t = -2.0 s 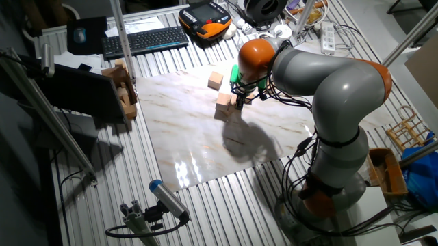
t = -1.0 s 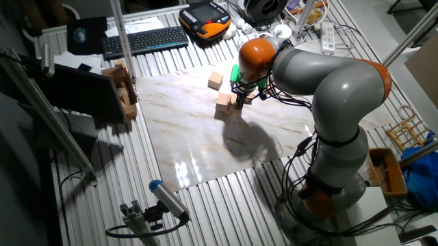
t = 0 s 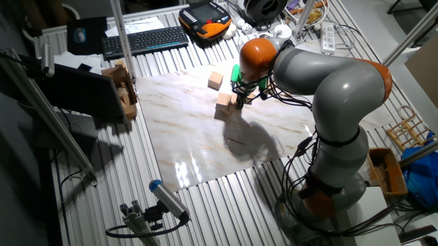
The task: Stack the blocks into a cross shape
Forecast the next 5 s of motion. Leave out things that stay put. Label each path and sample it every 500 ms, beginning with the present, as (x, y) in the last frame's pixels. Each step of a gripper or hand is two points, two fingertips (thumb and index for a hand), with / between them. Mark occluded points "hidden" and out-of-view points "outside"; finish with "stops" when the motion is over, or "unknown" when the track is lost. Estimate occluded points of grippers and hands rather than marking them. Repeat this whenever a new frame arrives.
wooden cube: (235, 101) (235, 101) (235, 101) (235, 101) (235, 101) (235, 101) (241, 108) (250, 120) stops
wooden cube: (223, 103) (223, 103) (223, 103) (223, 103) (223, 103) (223, 103) (219, 110) (213, 123) stops

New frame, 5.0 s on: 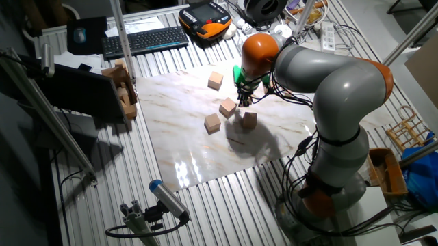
human hand: outside outside outside outside outside outside outside (206, 69)/(208, 78) (218, 84)/(220, 95) (227, 96)/(229, 108) (238, 105)/(240, 117)
gripper: (239, 100)/(240, 106) (240, 103)/(241, 103) (241, 103)/(241, 103) (241, 103)/(241, 103) (244, 102)/(244, 102) (245, 101)/(245, 101) (249, 101)/(249, 101) (247, 101)/(247, 101) (242, 99)/(242, 99) stops

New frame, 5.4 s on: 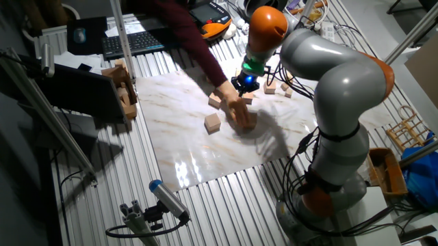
wooden cube: (250, 120) (224, 123) (199, 126) (192, 124) (186, 117) (189, 118) (196, 119) stops
wooden cube: (213, 123) (213, 123) (213, 123) (203, 121) (199, 114) (201, 114) (208, 116) stops
human hand: (247, 111)/(248, 124) (227, 113)/(229, 126) (205, 117)/(209, 128) (198, 112)/(201, 122) (190, 107)/(192, 117) (194, 109)/(197, 120) (202, 110)/(205, 120) (202, 109)/(206, 120) (206, 103)/(208, 114) (211, 95)/(211, 106) (216, 88)/(214, 99)

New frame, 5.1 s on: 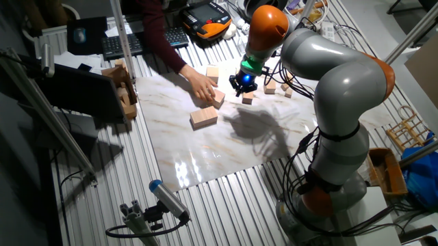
wooden cube: (212, 75) (212, 75) (198, 79) (174, 81) stops
human hand: (217, 86)/(215, 97) (216, 74)/(215, 84) (201, 70)/(200, 81) (174, 73)/(176, 83) (176, 38)/(177, 48) outside outside outside outside outside outside
gripper: (237, 95)/(237, 95) (236, 95)/(236, 95) (237, 95)/(237, 95) (239, 95)/(239, 95) (236, 96)/(236, 96) (233, 96)/(233, 96) (228, 100)/(228, 100) (219, 110)/(219, 110) (212, 112)/(212, 112) stops

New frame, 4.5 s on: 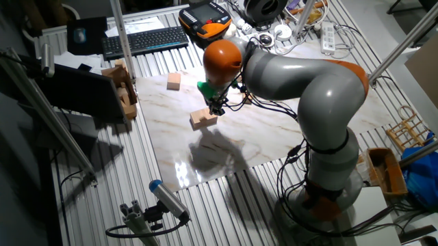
gripper: (212, 113)/(212, 113) (211, 114)/(211, 114) (212, 113)/(212, 113) (212, 113)/(212, 113) (210, 112)/(210, 113) (205, 109)/(209, 115) (201, 110)/(205, 118) (198, 106)/(206, 120) stops

